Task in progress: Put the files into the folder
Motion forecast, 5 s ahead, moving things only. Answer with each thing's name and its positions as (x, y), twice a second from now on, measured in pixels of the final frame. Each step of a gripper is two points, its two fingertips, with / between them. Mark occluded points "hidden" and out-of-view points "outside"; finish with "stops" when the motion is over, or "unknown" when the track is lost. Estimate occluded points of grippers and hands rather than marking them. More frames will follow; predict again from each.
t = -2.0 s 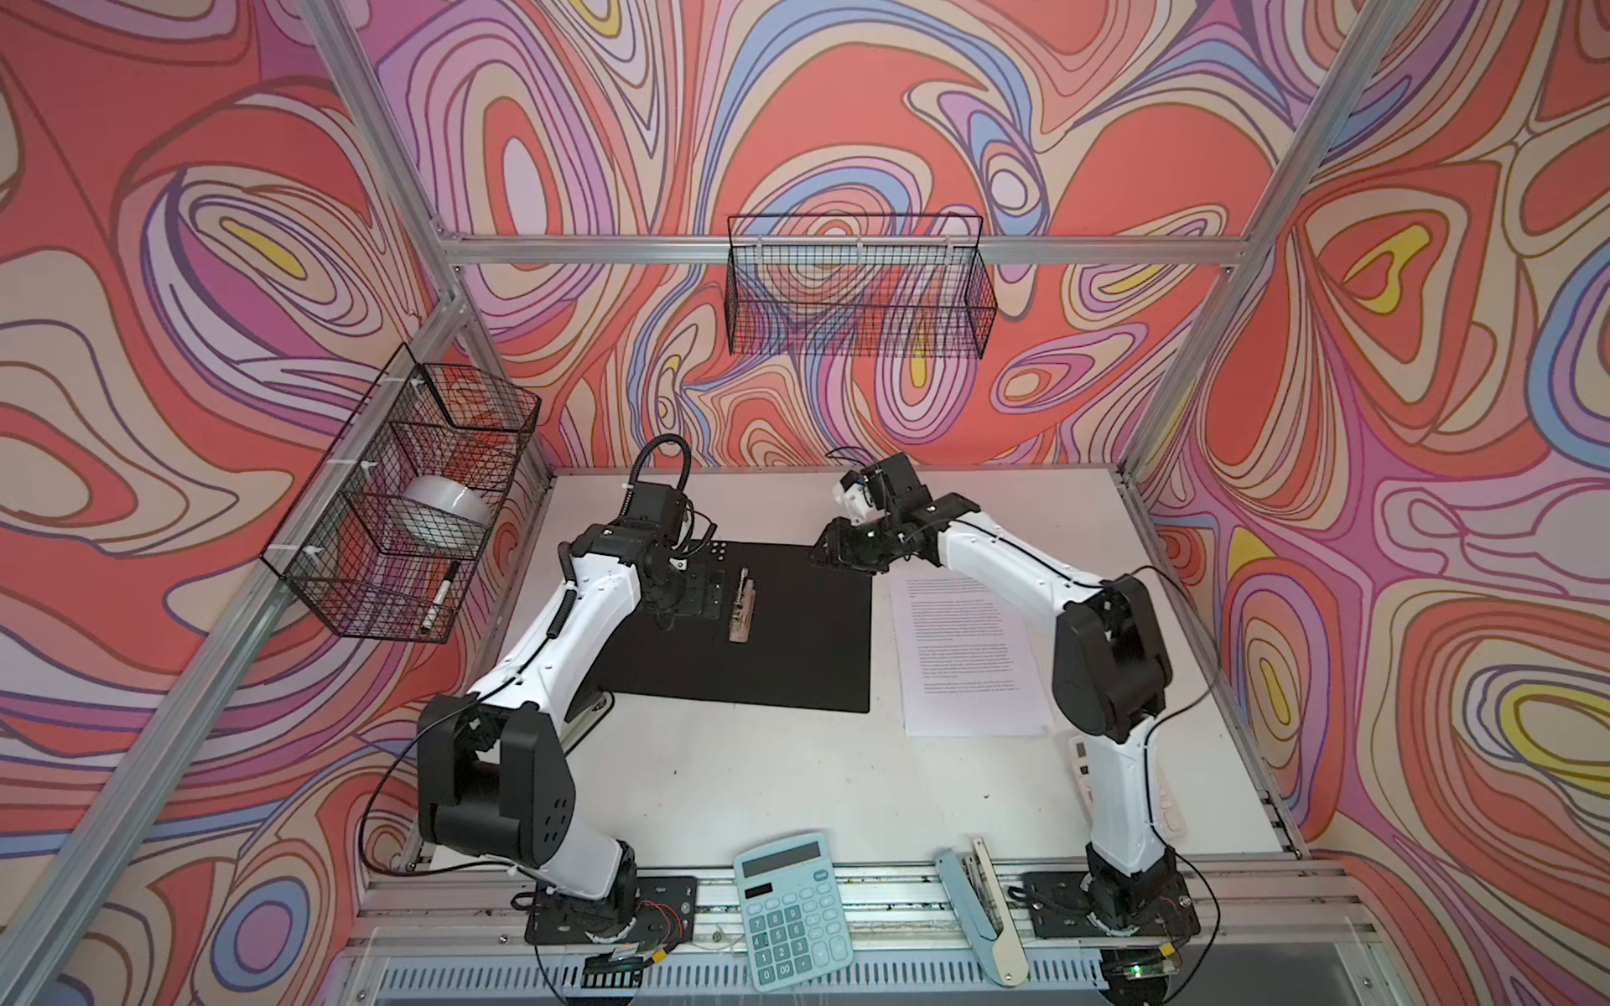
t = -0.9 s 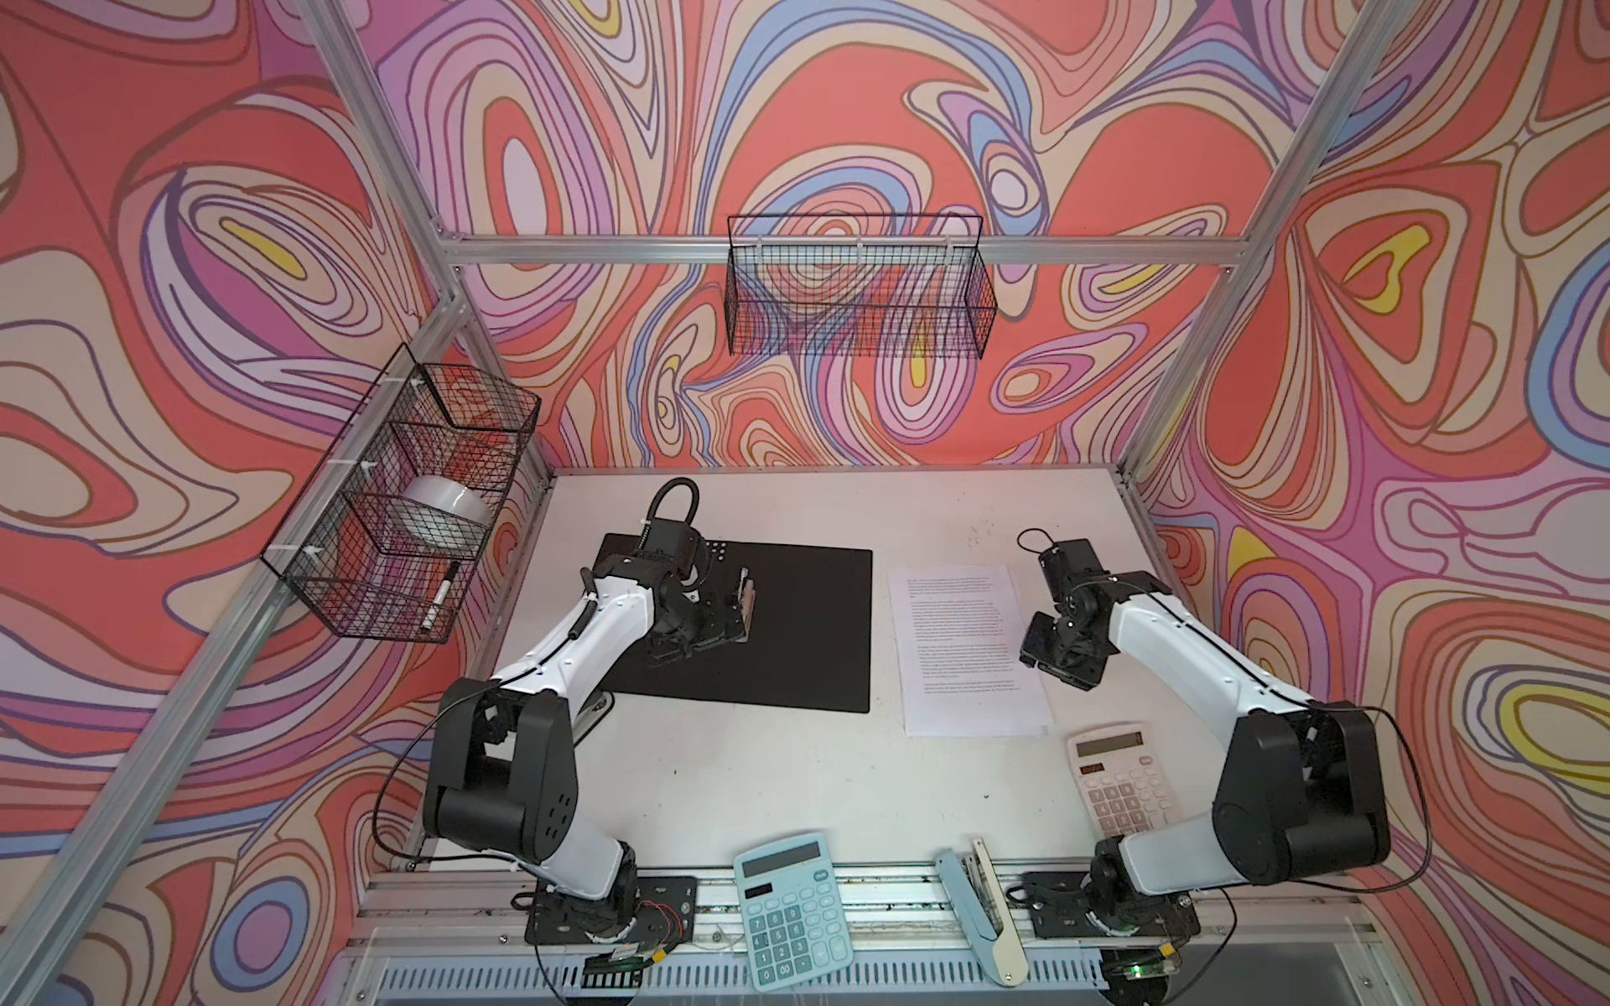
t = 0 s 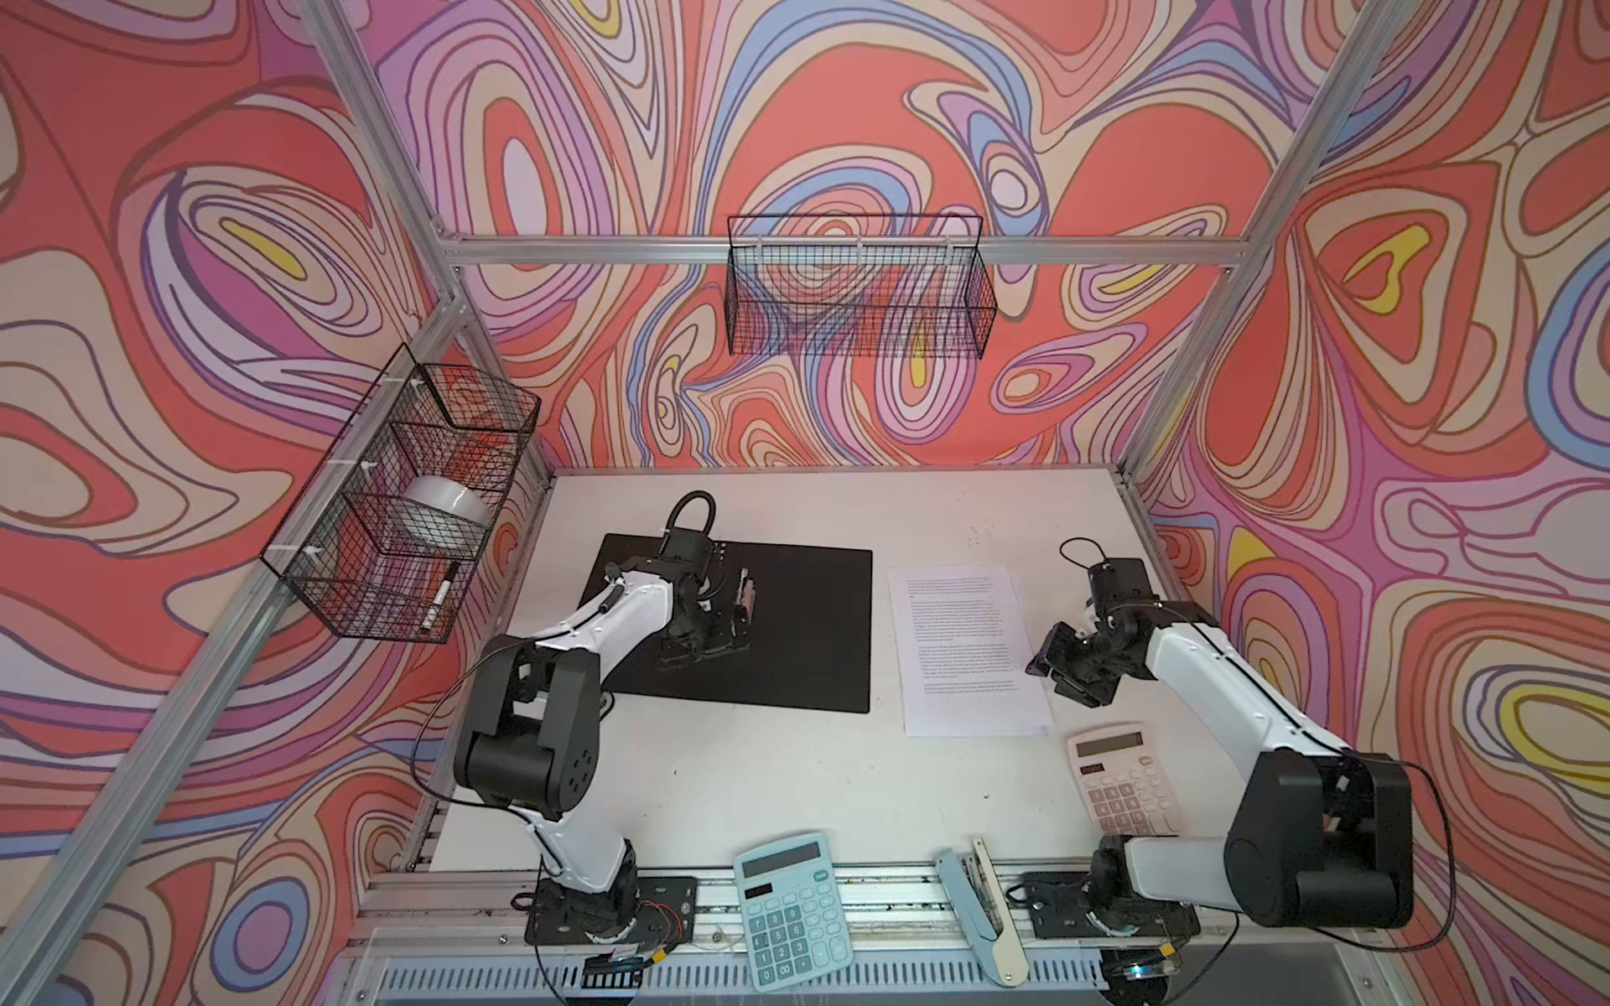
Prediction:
robot's left gripper: (689, 660)/(748, 646) (712, 611)/(763, 607) (717, 609)/(753, 606) (721, 613)/(753, 610) (731, 610)/(752, 607) (732, 607)/(750, 605) (722, 607)/(757, 600) (711, 572)/(766, 562) (737, 556)/(793, 559) stops

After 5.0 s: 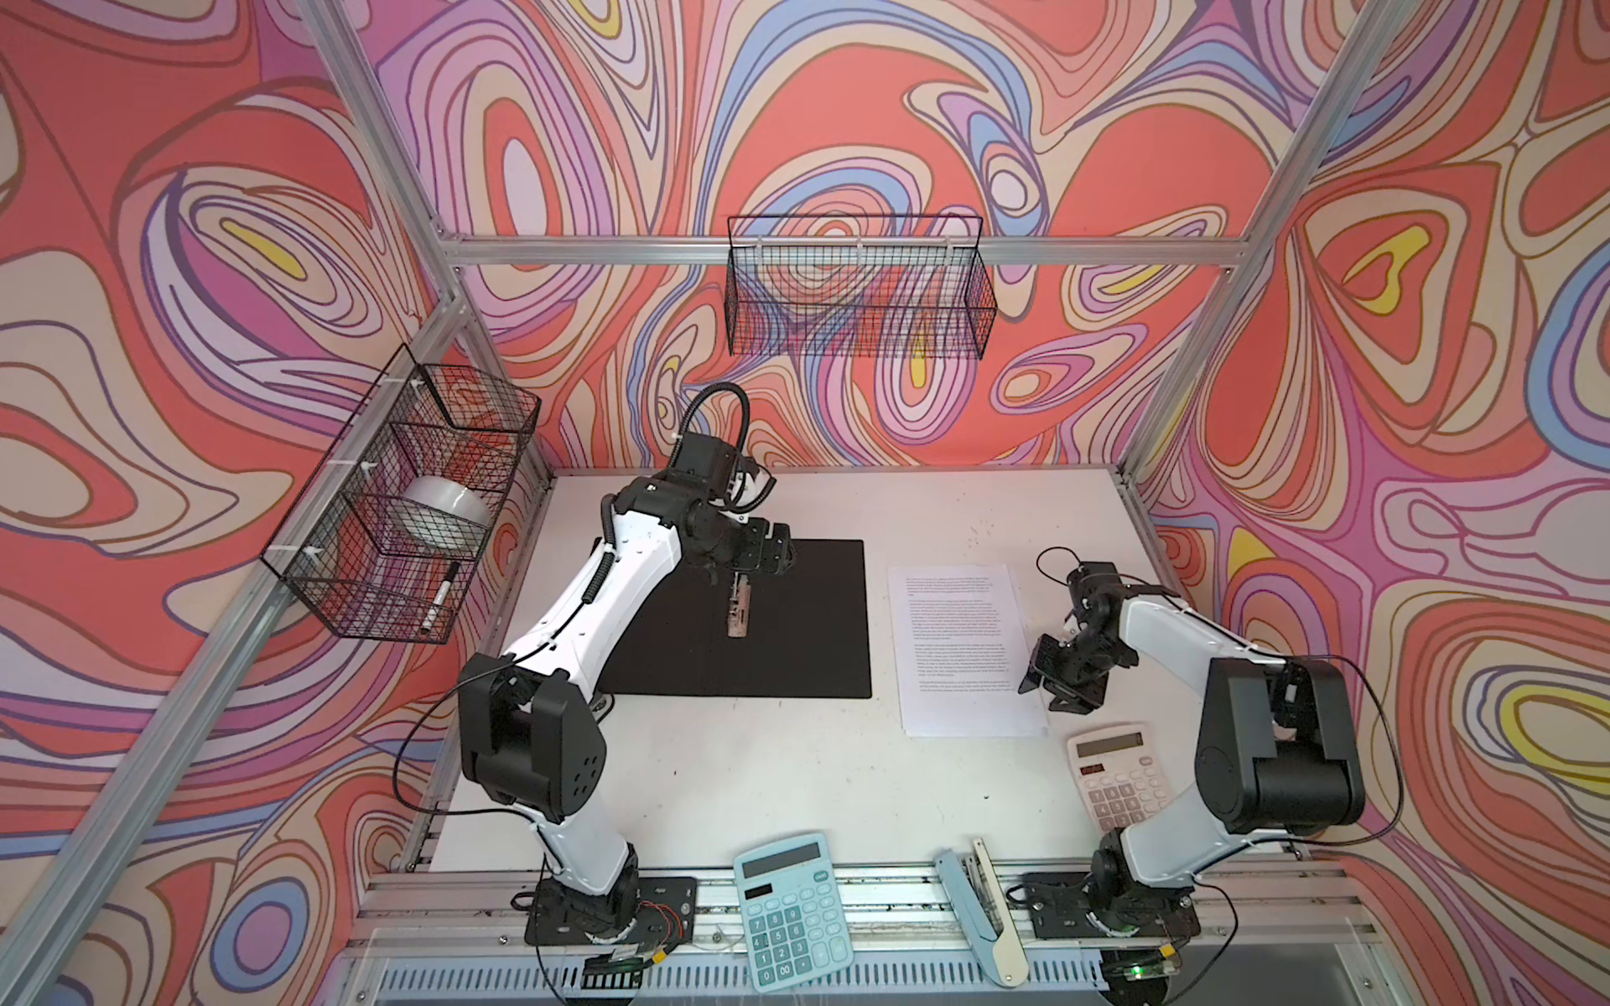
white printed paper sheet: (963, 651) (963, 651) (957, 646) (950, 640) (946, 636) (946, 632) (948, 624) (940, 605) (918, 585) (887, 565) (858, 536)
robot's left gripper: (736, 556)/(792, 560) (737, 556)/(793, 560) (737, 557)/(793, 560) (739, 558)/(795, 560) (744, 559)/(800, 563) (736, 557)/(794, 561) (709, 550)/(768, 549) (704, 548)/(762, 545) (701, 553)/(759, 546) stops
robot's right gripper: (1021, 691)/(1050, 708) (1019, 696)/(1048, 713) (1013, 697)/(1036, 712) (1010, 692)/(1020, 699) (1007, 693)/(1008, 694) (1004, 671)/(1005, 672) (998, 635)/(998, 636) (995, 577)/(995, 578) (955, 542)/(956, 542) (911, 498)/(912, 499) (880, 474)/(880, 475)

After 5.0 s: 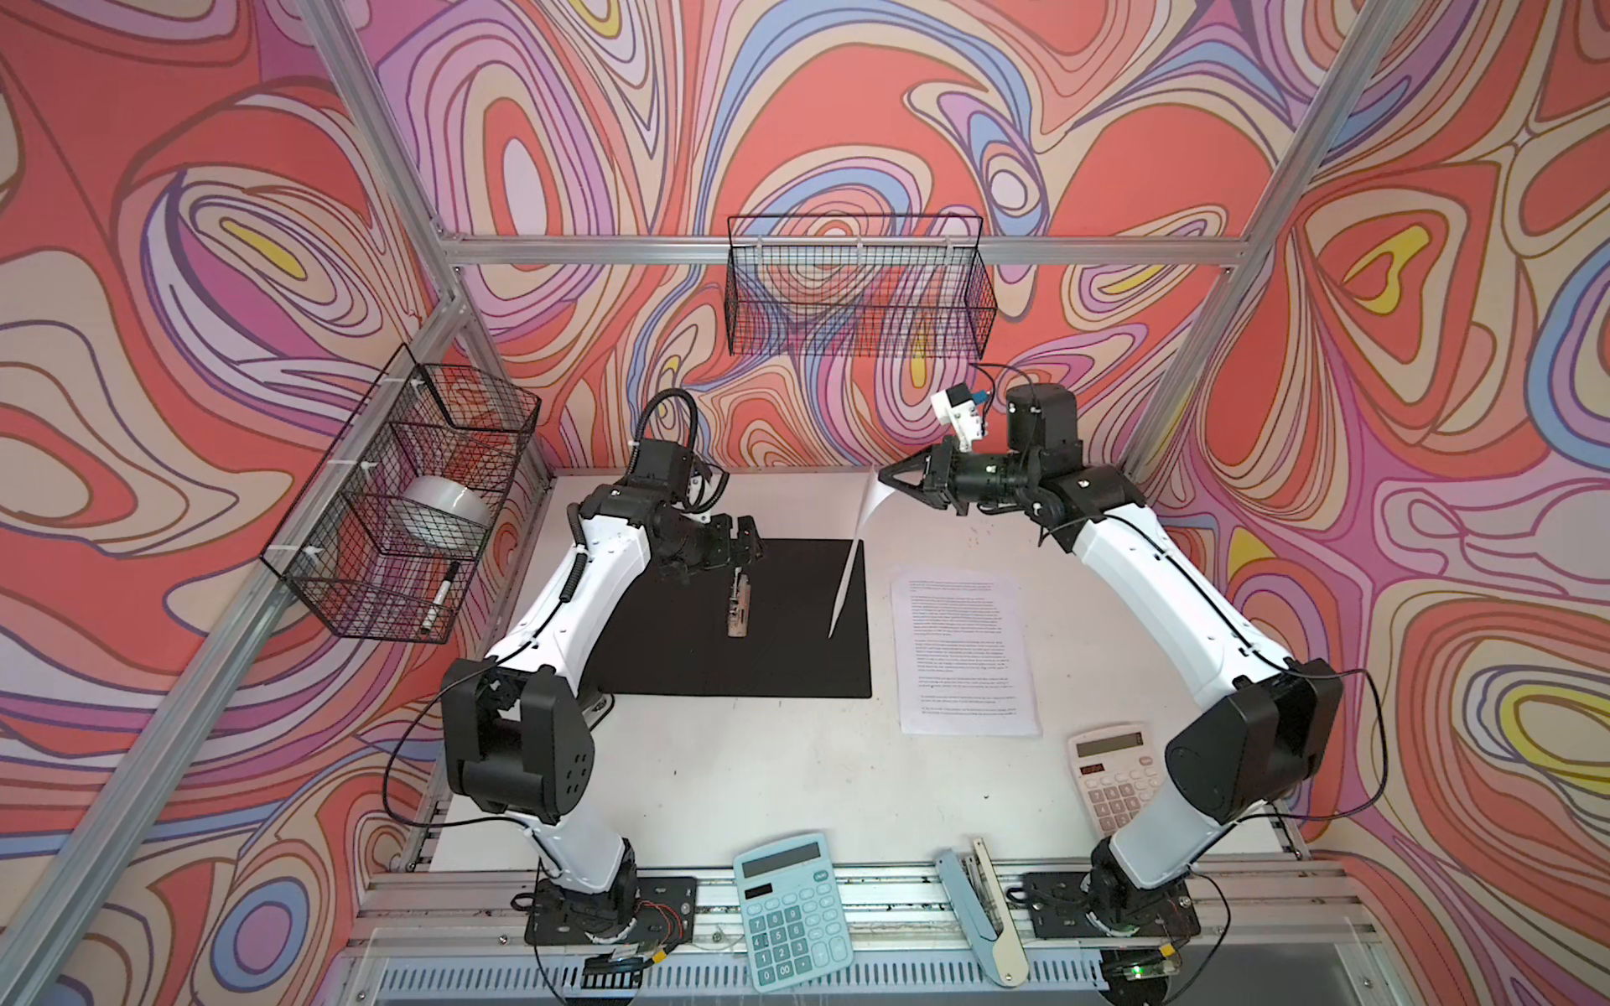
white printed paper sheet: (858, 536) (845, 553) (825, 619) (808, 672) (808, 672) (808, 672) (814, 669) (819, 653) (815, 619) stops
robot's left gripper: (706, 565)/(763, 553) (702, 563)/(760, 551) (703, 562)/(760, 551) (704, 622)/(759, 604) (698, 662)/(753, 639) (717, 656)/(761, 635) (738, 647)/(751, 640) (755, 607)/(756, 606) (767, 569)/(768, 569) stops
robot's right gripper: (880, 474)/(880, 475) (877, 494)/(878, 495) (894, 545)/(895, 546) (903, 559)/(905, 560) (900, 593)/(907, 598) (898, 592)/(906, 597) (898, 592)/(906, 597) (873, 596)/(892, 603) (799, 630)/(827, 622) (748, 644)/(781, 630) (770, 643)/(803, 629)

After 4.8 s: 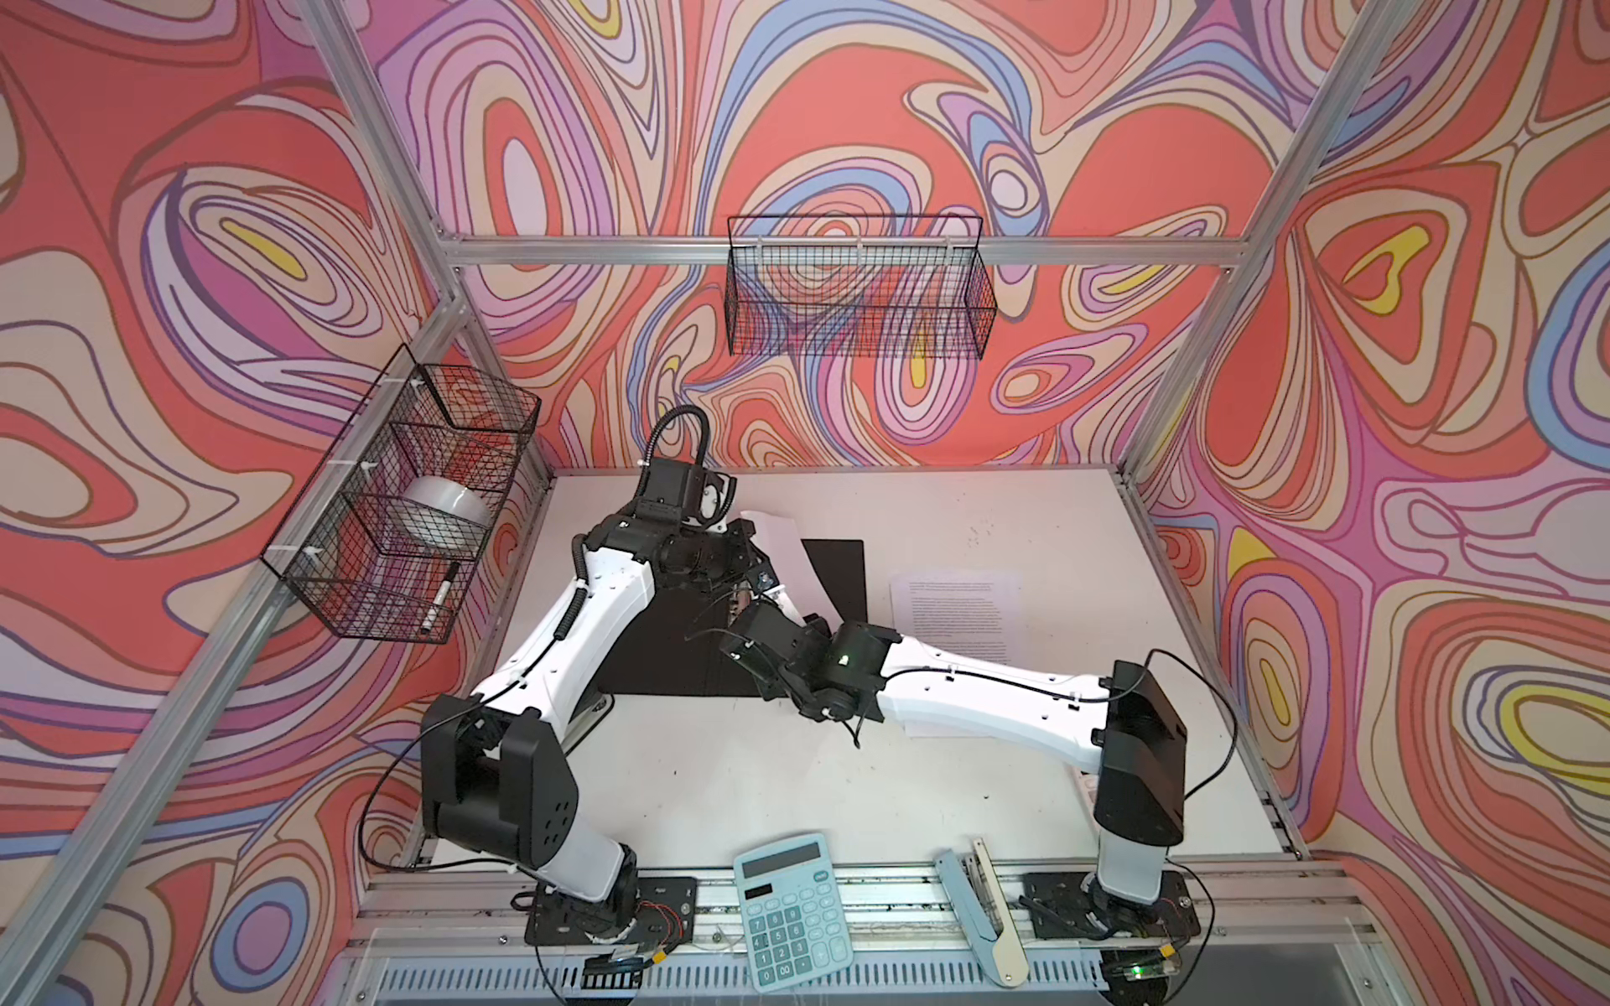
white printed paper sheet: (810, 611) (808, 609) (834, 644) (838, 649) stops
robot's left gripper: (766, 564)/(768, 563) (772, 563)/(774, 563) (708, 515)/(762, 496) (705, 609)/(758, 585) (745, 624)/(800, 606) (758, 639)/(814, 625) (763, 643)/(819, 629) (777, 641)/(831, 625) (792, 643)/(843, 623) (789, 643)/(841, 624) (765, 639)/(821, 625)
robot's right gripper: (762, 646)/(796, 631) (789, 630)/(791, 630) (806, 603)/(808, 603) (844, 576)/(868, 574) (836, 600)/(858, 599) (841, 616)/(862, 617) (844, 621)/(866, 622) (845, 631)/(867, 632) (842, 639)/(863, 641) (844, 641)/(865, 644) (855, 648)/(878, 649)

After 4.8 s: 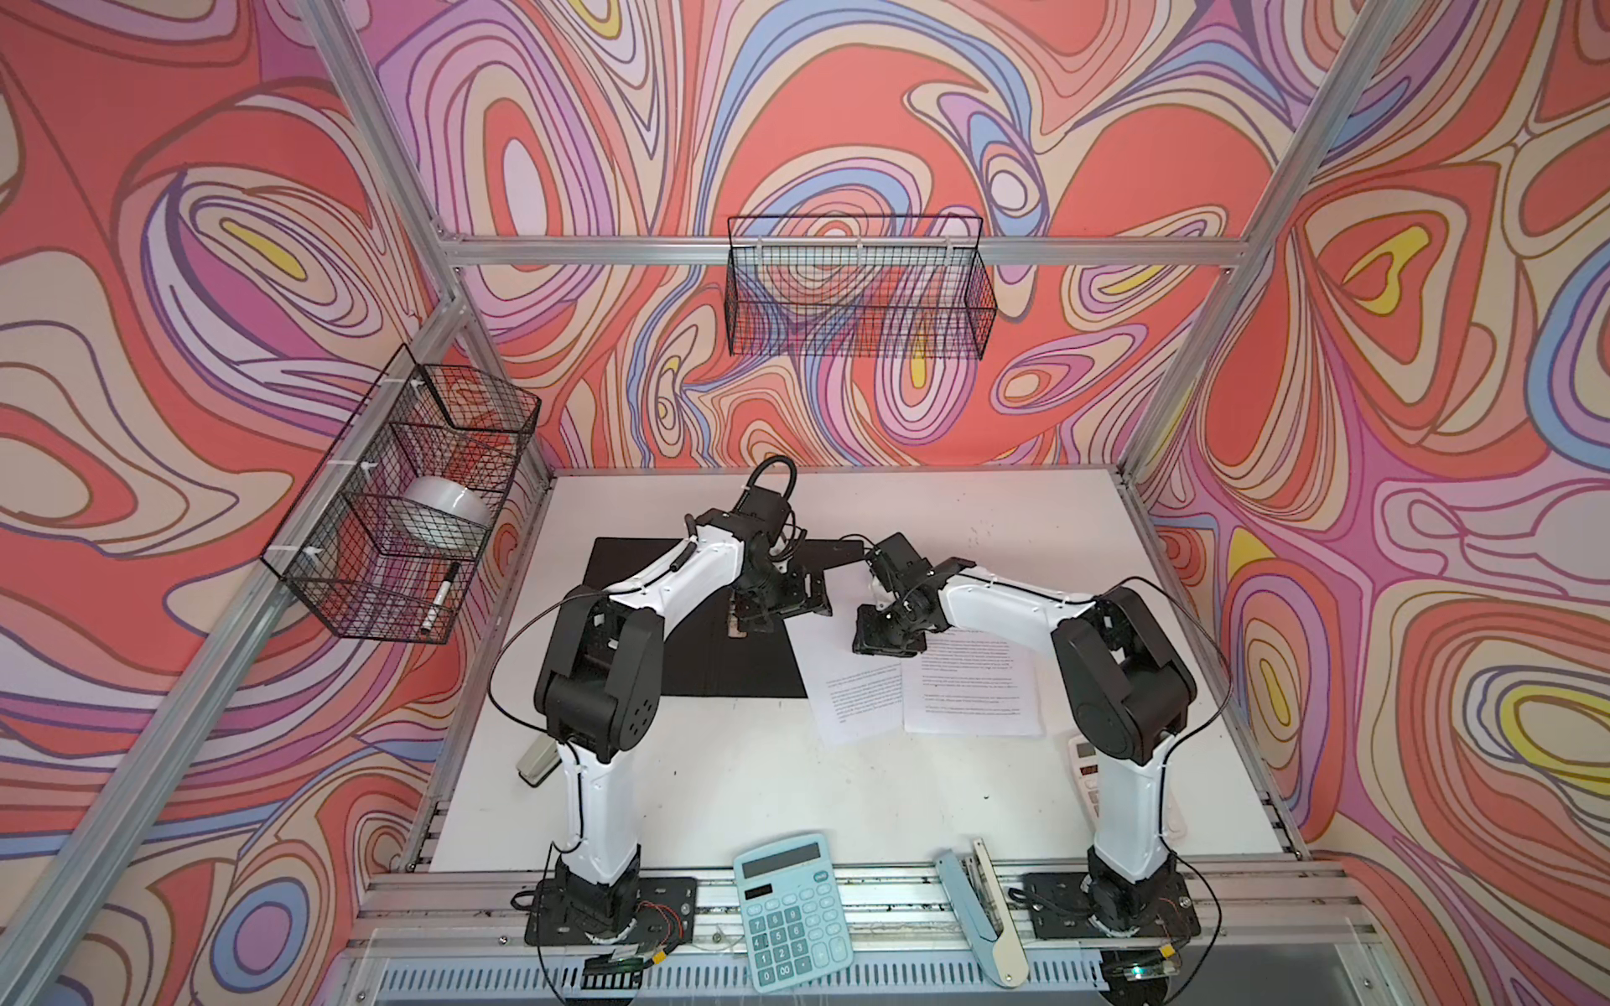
white printed paper sheet: (848, 651) (848, 651) (851, 651) (857, 651) (862, 651) (864, 650) (852, 624) (832, 582) (820, 568) (815, 541) (790, 507)
robot's left gripper: (774, 629)/(829, 614) (768, 646)/(823, 633) (784, 644)/(837, 627) (804, 649)/(854, 625) (815, 651)/(853, 628) (826, 639)/(832, 636) (815, 626)/(817, 625) (808, 570)/(810, 570) (799, 553)/(800, 552) (806, 535)/(807, 535) (769, 489)/(770, 488)
robot's right gripper: (854, 648)/(876, 650) (851, 649)/(873, 652) (839, 660)/(860, 663) (830, 663)/(850, 667) (826, 666)/(845, 671) (823, 664)/(842, 670) (834, 638)/(854, 643) (864, 598)/(889, 601) (904, 564)/(921, 574) (900, 565)/(911, 577) (871, 596)/(904, 591)

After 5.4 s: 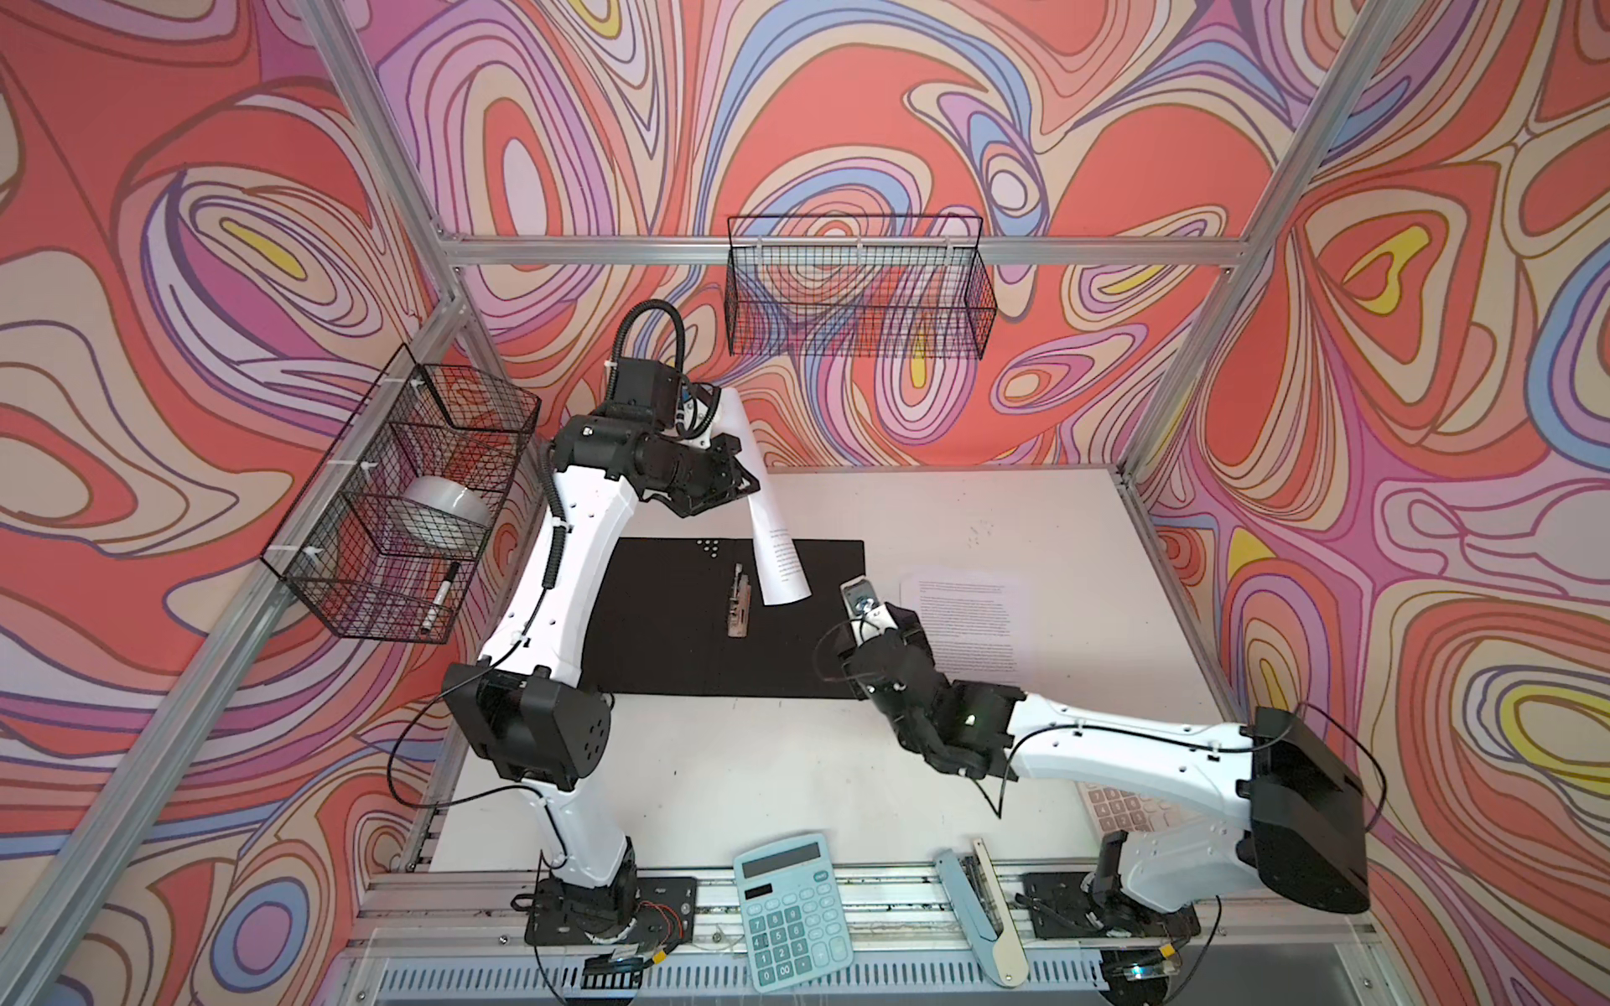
white printed paper sheet: (760, 500) (767, 513) (773, 523) (774, 522) (774, 521) (784, 519) (776, 534) (826, 544) (864, 592) (866, 607) (850, 621)
robot's left gripper: (756, 487)/(757, 486) (757, 501)/(758, 500) (763, 508)/(764, 506) (757, 510)/(758, 509) (764, 512)/(765, 510) (768, 510)/(769, 508) (728, 492)/(766, 456) (690, 484)/(743, 462) (689, 494)/(744, 477) (692, 523)/(747, 505) (703, 535)/(754, 513)
robot's right gripper: (843, 626)/(886, 607) (800, 634)/(840, 612) (789, 611)/(830, 591) (807, 607)/(849, 585) (808, 584)/(837, 568) (819, 586)/(821, 585) (830, 571)/(831, 570) (884, 556)/(885, 555) (897, 596)/(898, 596) (910, 616)/(911, 616) (878, 632)/(879, 633)

